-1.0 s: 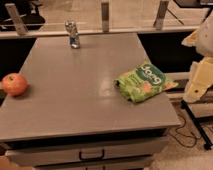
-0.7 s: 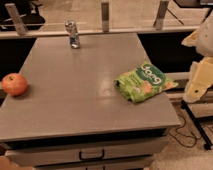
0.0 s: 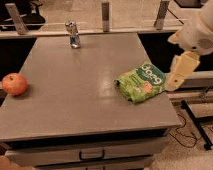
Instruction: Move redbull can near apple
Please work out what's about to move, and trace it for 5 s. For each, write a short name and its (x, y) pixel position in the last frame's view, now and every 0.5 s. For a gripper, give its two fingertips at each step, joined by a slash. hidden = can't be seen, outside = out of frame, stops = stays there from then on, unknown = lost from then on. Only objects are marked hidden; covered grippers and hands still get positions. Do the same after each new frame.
robot gripper with yellow fingers: (169, 89)/(169, 40) (136, 70)/(144, 28) (125, 64)/(135, 25) (114, 55)/(128, 19) (97, 45)/(113, 16) (80, 43)/(95, 17) (68, 42)/(83, 19) (63, 39)/(76, 22) (61, 36)/(72, 23) (64, 31)/(70, 24) (64, 27)/(68, 21)

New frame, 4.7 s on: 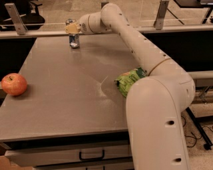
silver and blue Red Bull can: (73, 34) (71, 29) (70, 25) (65, 30) (54, 40) (42, 51) (35, 58) (33, 64) (33, 67) (34, 70) (34, 70)
robot gripper with yellow fingers: (66, 30)/(69, 24) (63, 25)/(67, 20) (61, 21)/(65, 15) (56, 27)/(60, 20) (44, 38)/(49, 31) (31, 50)/(36, 42) (25, 58)/(30, 49) (21, 65)/(27, 54) (22, 70)/(28, 55) (24, 78)/(29, 53) (34, 69)/(39, 34)

